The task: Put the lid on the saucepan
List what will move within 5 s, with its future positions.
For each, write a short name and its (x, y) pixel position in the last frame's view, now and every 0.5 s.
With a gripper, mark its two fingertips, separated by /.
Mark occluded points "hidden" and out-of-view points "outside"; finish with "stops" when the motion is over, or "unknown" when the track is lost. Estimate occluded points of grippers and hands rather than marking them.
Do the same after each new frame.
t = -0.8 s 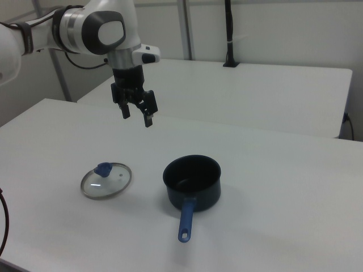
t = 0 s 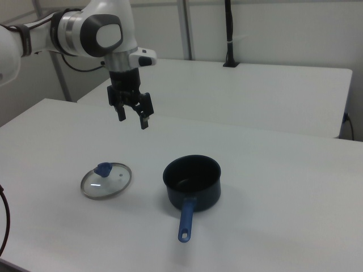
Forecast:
glass lid with blue knob: (106, 180) (106, 180) (106, 180) (106, 181) (105, 179) (107, 177) (134, 172) (161, 168) (180, 168) (189, 172) (190, 172)
gripper: (145, 128)/(125, 121) (120, 133)/(98, 128) (112, 157)/(91, 154) (111, 175)/(92, 173) (111, 176)/(95, 175) (111, 171)/(98, 170) (114, 152)/(100, 151) (163, 152)/(147, 149) (192, 164)/(176, 161) (197, 168)/(180, 164) (200, 167)/(183, 164)

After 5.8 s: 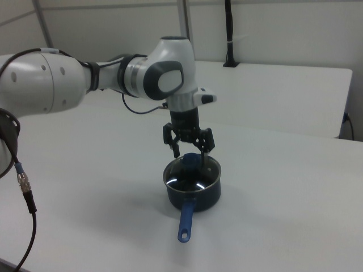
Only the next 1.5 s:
gripper: (205, 163)/(179, 158) (162, 132)/(140, 128) (145, 125)/(123, 120) (137, 125)/(116, 119)

